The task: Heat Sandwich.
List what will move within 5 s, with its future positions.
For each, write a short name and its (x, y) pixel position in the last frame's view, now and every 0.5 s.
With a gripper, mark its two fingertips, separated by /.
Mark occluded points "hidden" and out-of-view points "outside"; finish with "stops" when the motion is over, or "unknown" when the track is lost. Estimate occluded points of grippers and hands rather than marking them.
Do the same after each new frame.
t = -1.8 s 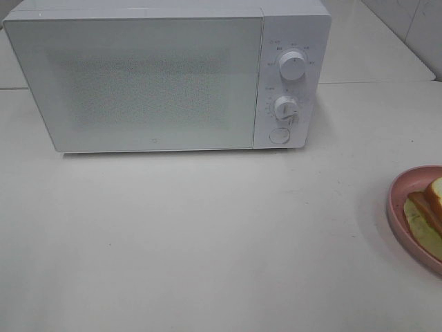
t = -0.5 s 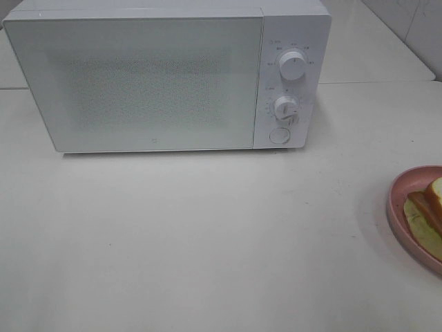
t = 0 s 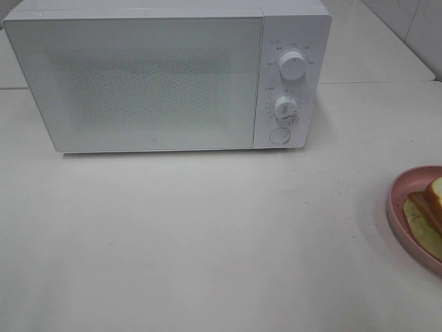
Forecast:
black robot gripper: outside outside (374, 95)/(378, 92) (349, 105)/(354, 101) (328, 132)/(332, 128) (310, 134)/(314, 131) (292, 136)/(296, 134) (288, 133)/(292, 132) (299, 129)/(302, 131) (309, 135)/(311, 138) (310, 144)/(312, 149)

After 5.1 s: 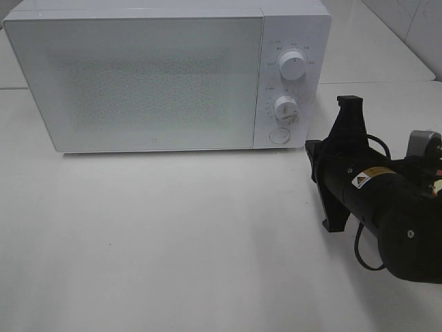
white microwave door: (144, 85) (144, 85) (144, 85) (144, 85) (144, 85) (133, 102) (122, 119) (105, 139) (80, 154) (76, 156) (76, 156)
black robot gripper: (309, 147)/(311, 151) (286, 149)/(287, 154) (283, 140)/(284, 145) (278, 138)/(279, 142) (279, 134)/(280, 138) (278, 134)/(279, 138) (278, 134)/(278, 138) (277, 133)/(278, 138) (276, 132)/(277, 137) (280, 128)/(281, 132) (281, 144)/(284, 147)

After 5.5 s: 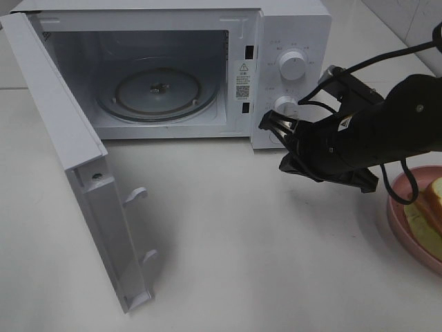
black robot gripper: (282, 165)/(286, 168) (306, 193)/(322, 194) (333, 214)/(363, 209) (363, 222)/(397, 212) (381, 227)/(417, 213) (378, 235)/(422, 220) (375, 242)/(428, 226) (375, 248)/(425, 232) (392, 246)/(415, 237) (403, 242)/(413, 237) (408, 239)/(417, 234)

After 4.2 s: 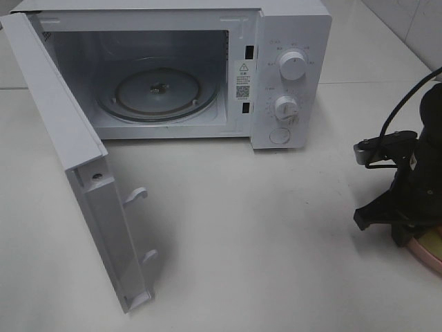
pink plate with sandwich: (441, 220) (441, 216) (441, 213) (441, 204) (441, 195) (437, 183) (424, 177) (403, 167) (381, 154) (358, 142) (328, 147)
black robot gripper: (401, 244)/(410, 239) (405, 241)/(414, 236) (410, 237)/(419, 233) (422, 230)/(429, 226) (433, 223)/(440, 219) (418, 224)/(425, 218) (406, 217)/(412, 211) (400, 205)/(405, 198) (396, 192)/(400, 183) (392, 178)/(395, 169) (376, 182)/(378, 172)

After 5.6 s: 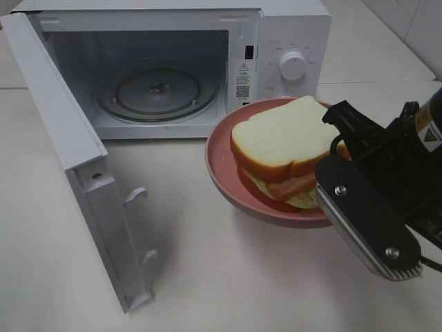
pink plate with sandwich: (283, 160) (271, 168) (256, 174) (238, 169) (219, 159) (202, 148) (186, 134) (168, 117) (157, 105) (147, 96) (145, 87)
black robot gripper: (347, 194)/(350, 182) (337, 198)/(341, 187) (320, 203)/(324, 191) (297, 199)/(301, 188) (271, 191)/(275, 180) (247, 179)/(251, 169) (229, 160)/(232, 151) (210, 139)/(213, 130) (195, 127)/(198, 118) (181, 117)/(184, 109) (172, 109)/(174, 102)

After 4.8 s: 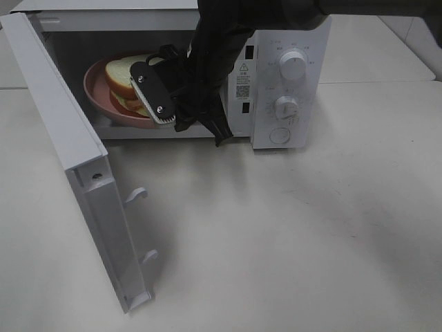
pink plate with sandwich: (142, 90) (149, 83) (160, 80) stops
black robot gripper: (173, 111)/(175, 104) (171, 106)/(173, 98) (173, 102)/(175, 95) (173, 104)/(175, 98) (172, 109)/(173, 92) (170, 114)/(170, 86) (177, 123)/(177, 84) (185, 133)/(186, 83) (199, 141)/(203, 85) (222, 155)/(227, 93) (246, 172)/(254, 104)

